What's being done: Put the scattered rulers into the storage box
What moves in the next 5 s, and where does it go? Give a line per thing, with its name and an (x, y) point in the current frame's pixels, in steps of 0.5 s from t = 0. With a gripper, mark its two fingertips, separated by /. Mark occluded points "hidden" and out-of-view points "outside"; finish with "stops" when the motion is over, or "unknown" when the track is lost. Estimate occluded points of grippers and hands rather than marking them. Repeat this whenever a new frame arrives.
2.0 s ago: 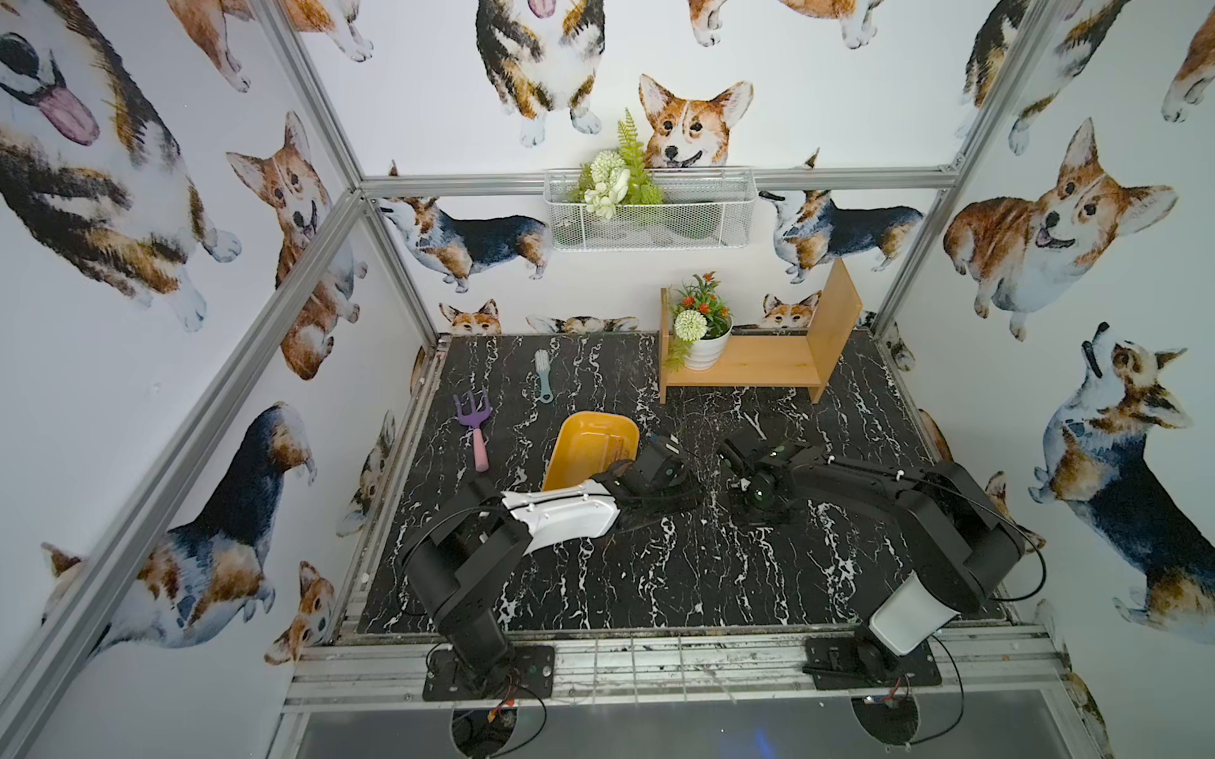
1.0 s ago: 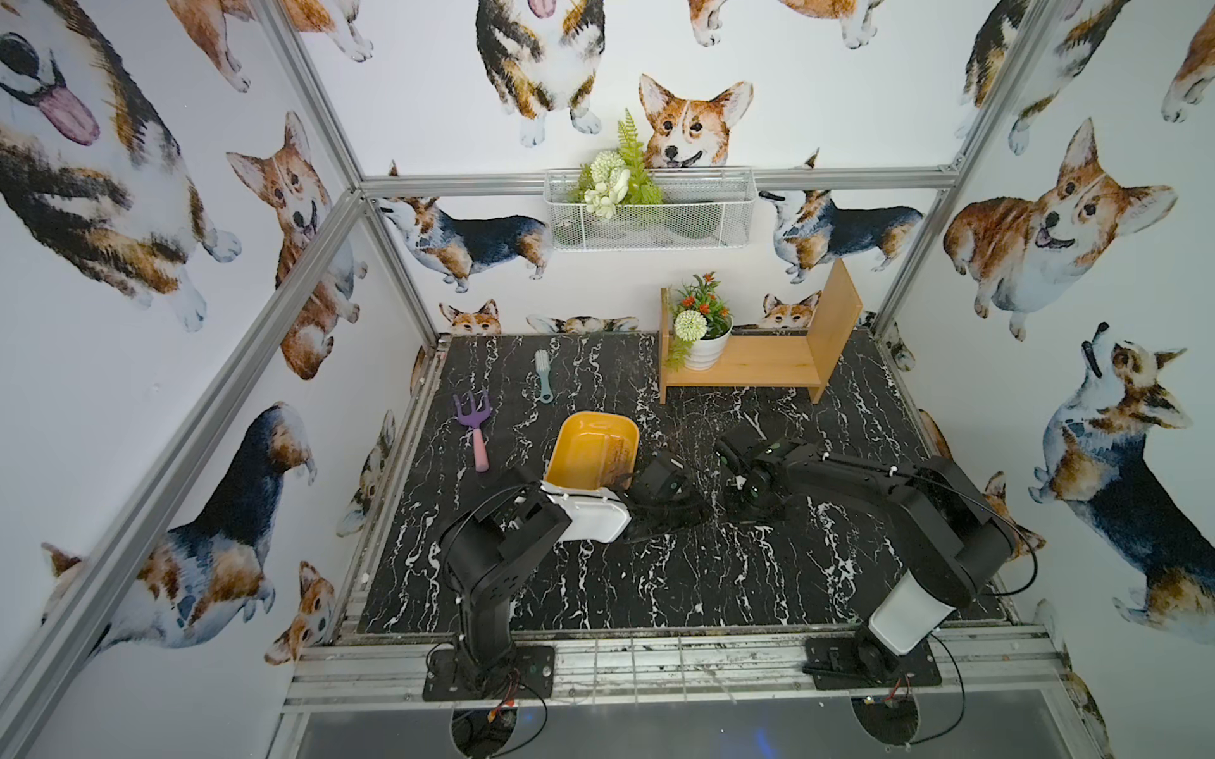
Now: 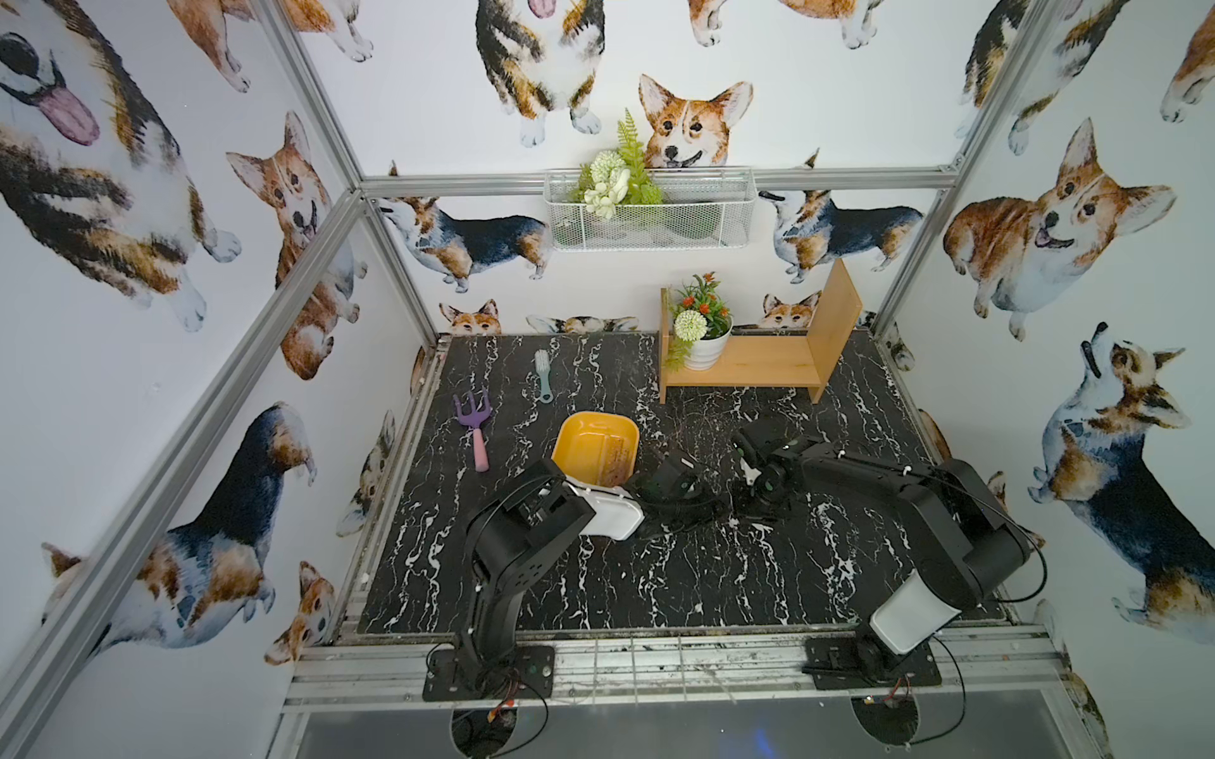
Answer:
left gripper: (725, 516)/(725, 503) (725, 517)/(724, 505) (724, 519)/(723, 507) (723, 520)/(721, 508) (723, 519)/(721, 506) (725, 517)/(723, 504) (728, 514)/(726, 501) (729, 501)/(726, 488) (721, 491)/(717, 478) (701, 499)/(698, 485) (681, 507)/(678, 493)
right gripper: (735, 516)/(733, 503) (737, 517)/(736, 504) (740, 517)/(738, 504) (742, 519)/(740, 506) (744, 527)/(740, 514) (743, 536)/(739, 523) (740, 542)/(736, 529) (738, 541)/(735, 528) (733, 541)/(729, 528) (719, 542)/(716, 529) (704, 543)/(702, 529)

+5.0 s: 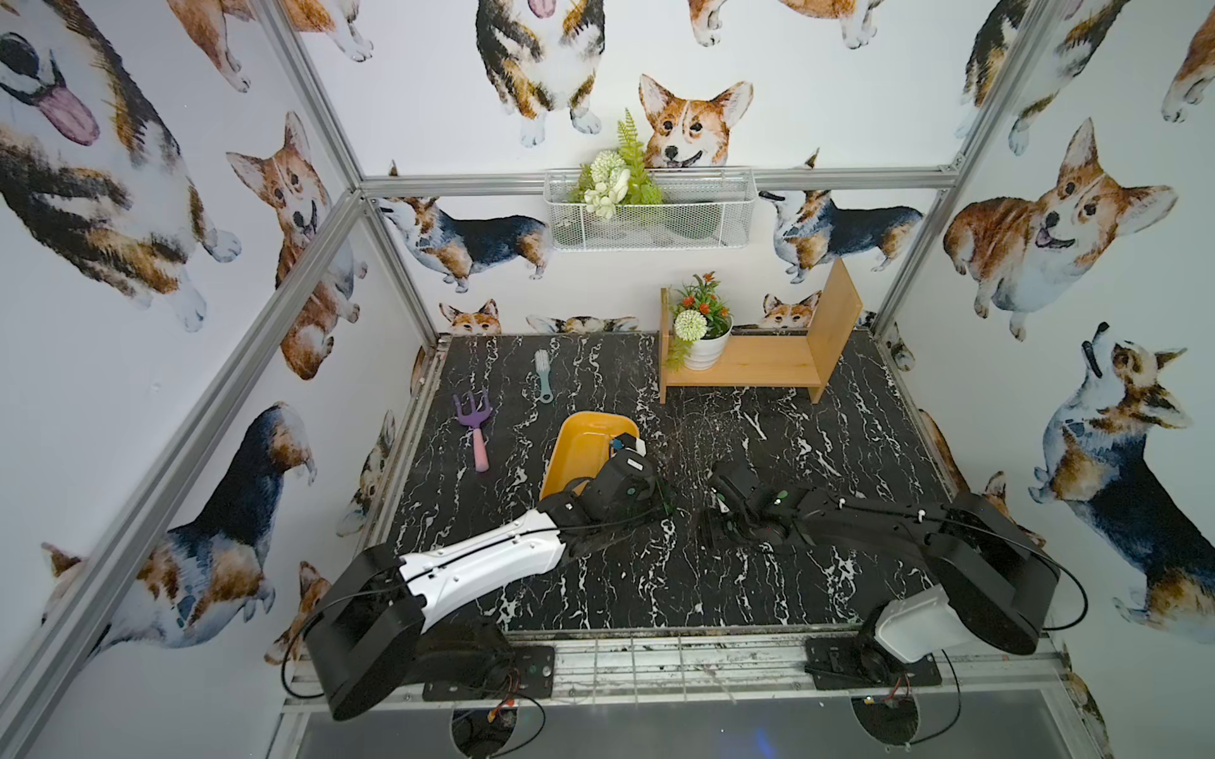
left gripper: (681, 507)/(678, 493) (689, 524)/(687, 510) (687, 528)/(685, 514) (686, 533)/(685, 519) (685, 537)/(685, 523) (683, 535)/(682, 522) (681, 534)/(680, 521) (680, 533)/(678, 520) (682, 535)/(681, 522) (685, 536)/(684, 523) (691, 531)/(691, 518)
right gripper: (704, 543)/(702, 529) (701, 524)/(697, 510) stops

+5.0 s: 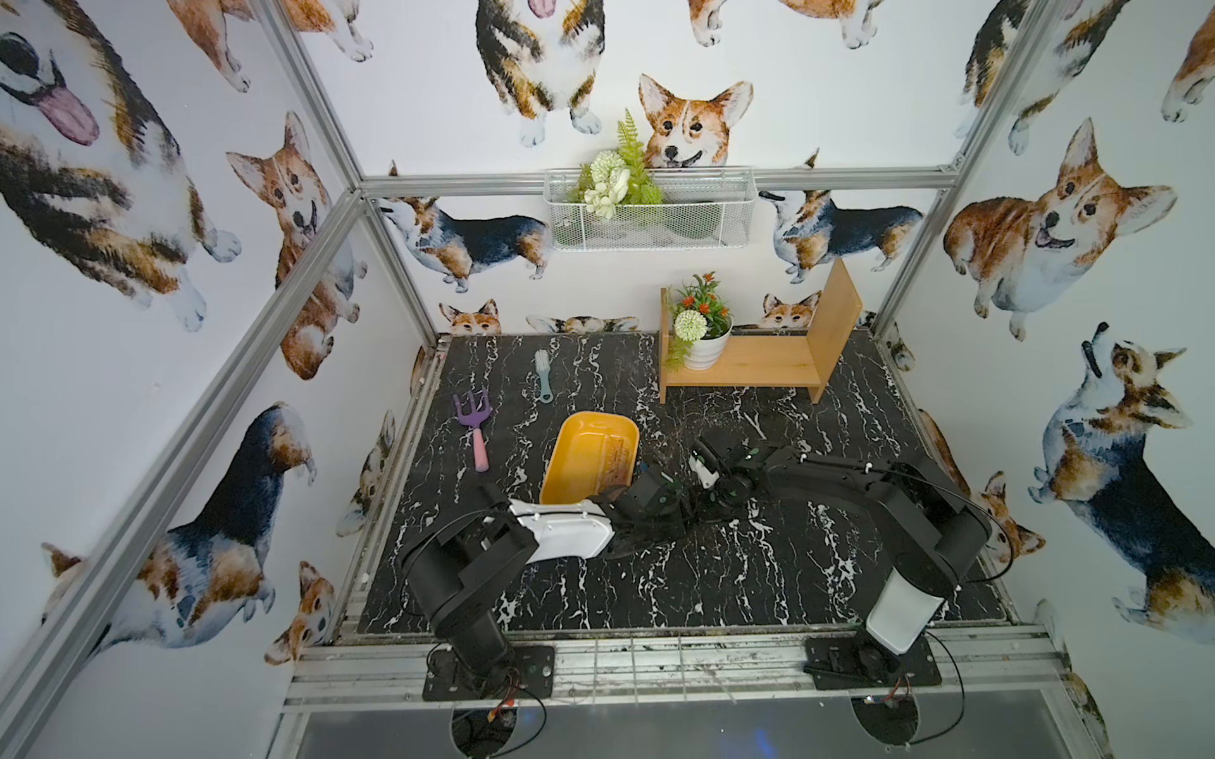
translucent brown straight ruler: (689, 512) (685, 509) (666, 507) (660, 507) (672, 509) (690, 512) (696, 512) (697, 512) (698, 512) (681, 507) (640, 495)
left gripper: (691, 531)/(691, 518) (685, 522)/(683, 509) (659, 528)/(655, 514) (648, 529)/(645, 516) (664, 530)/(662, 517) (689, 531)/(687, 517) (696, 531)/(694, 516) (695, 531)/(693, 518) (696, 530)/(694, 519) (683, 516)/(681, 509) (649, 491)/(649, 483)
right gripper: (693, 520)/(689, 507) (691, 520)/(687, 507) (678, 516)/(674, 503) (671, 515)/(668, 501) (683, 515)/(679, 502) (701, 517)/(697, 504) (706, 518)/(702, 505) (706, 518)/(702, 505) (709, 519)/(705, 506) (725, 509)/(721, 496) (733, 477)/(729, 466)

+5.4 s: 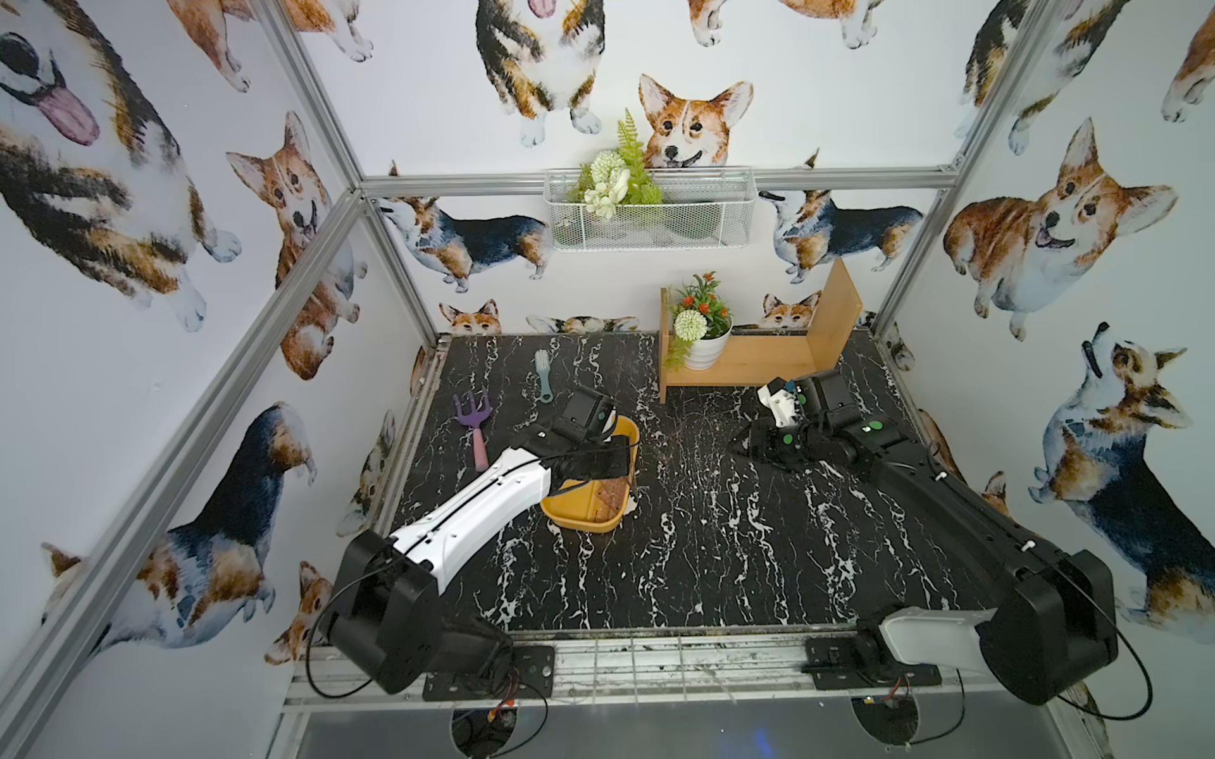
translucent triangle ruler: (647, 480) (647, 480) (647, 480) (647, 480) (647, 480) (647, 482) (665, 493) (696, 501) stops
left gripper: (625, 472)/(625, 463) (620, 476)/(620, 462) (611, 469)/(611, 452) (592, 474)/(590, 457) (573, 482)/(569, 465) (564, 487)/(561, 470) (568, 485)/(564, 469) (624, 502)/(621, 485) (676, 517)/(674, 501) (696, 523)/(694, 509) (706, 522)/(702, 509)
right gripper: (738, 454)/(735, 444) (728, 453)/(725, 444) (720, 450)/(716, 440) (670, 477)/(668, 464) (644, 484)/(641, 471) (631, 491)/(627, 477) (654, 501)/(651, 488) (696, 514)/(693, 501) stops

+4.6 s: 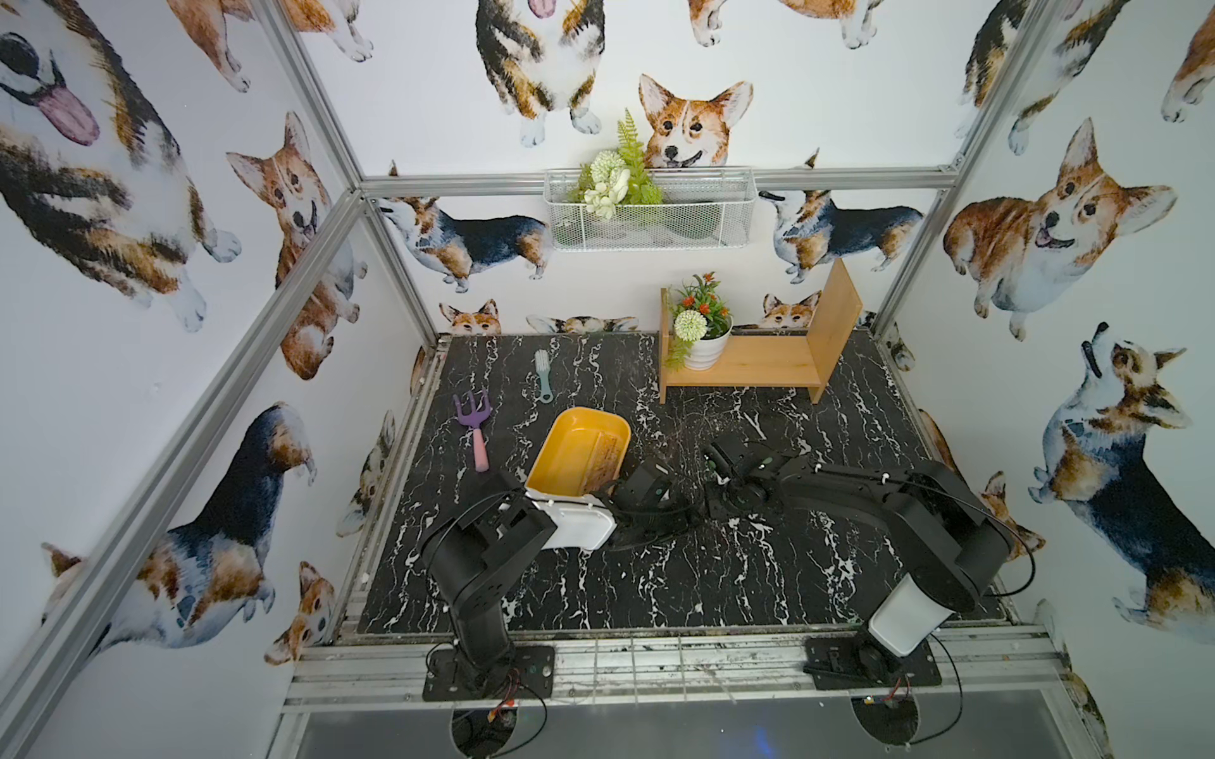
translucent triangle ruler: (704, 503) (702, 503) (695, 503) (695, 503) (695, 503) (693, 501) (673, 452) (600, 438) (568, 472) stops
left gripper: (699, 524)/(697, 510) (708, 522)/(704, 509) (678, 528)/(676, 514) (689, 518)/(687, 507) (690, 513)/(688, 507) (685, 507)/(683, 501) (666, 459)/(664, 453) (602, 444)/(602, 436) (581, 457)/(573, 455) (581, 454)/(564, 454) (580, 456)/(574, 443)
right gripper: (710, 516)/(706, 503) (702, 509)/(701, 495) (699, 507)/(697, 493) (697, 507)/(695, 493) (700, 506)/(698, 493) (715, 496)/(713, 482) (721, 481)/(720, 468) (695, 467)/(693, 454) (676, 467)/(674, 454) (666, 454)/(664, 440) (662, 454)/(661, 440)

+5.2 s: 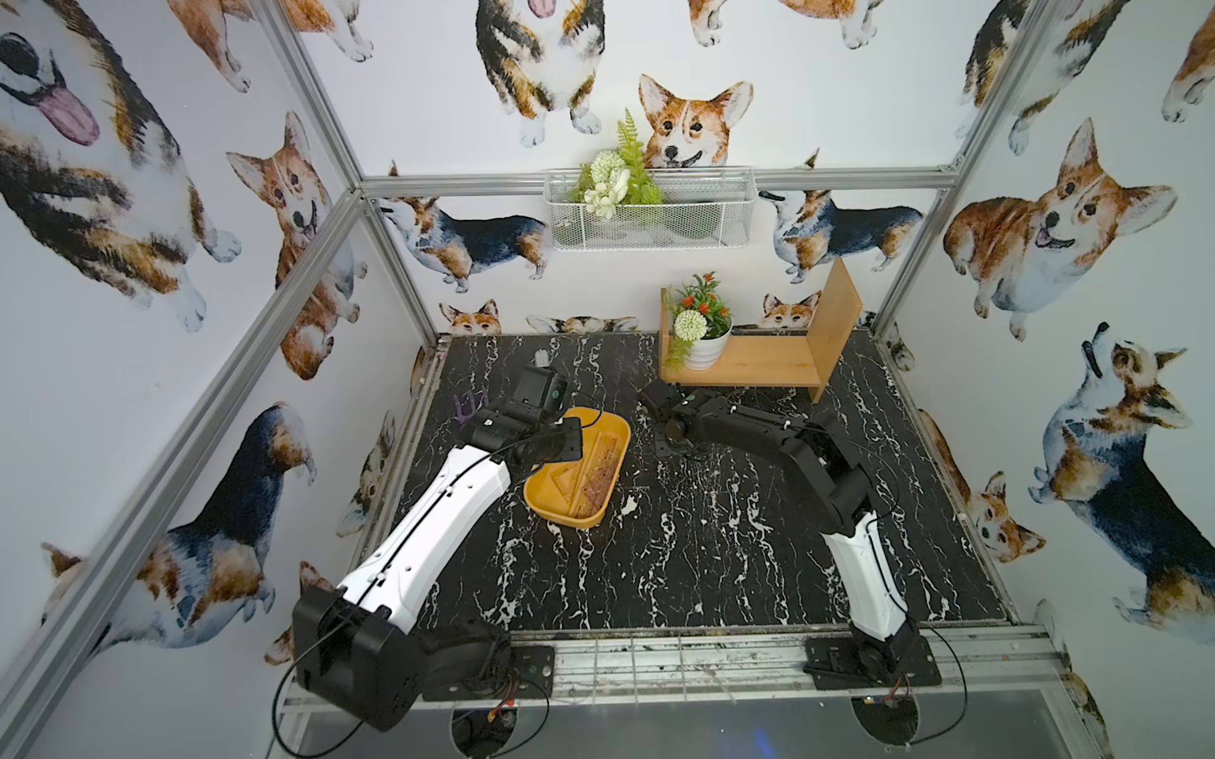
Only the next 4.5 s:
left gripper: (579, 457)/(579, 438) (583, 457)/(583, 438) (621, 476)/(618, 458) (649, 501)/(646, 483) (653, 506)/(650, 489) (649, 512)/(645, 495) (649, 517)/(646, 500) (660, 519)/(656, 502) stops
right gripper: (661, 454)/(659, 440) (681, 478)/(680, 465) (714, 525)/(711, 511) (720, 543)/(716, 530) (714, 525)/(710, 512) (715, 530)/(712, 517) (705, 531)/(702, 517) (708, 524)/(704, 510) stops

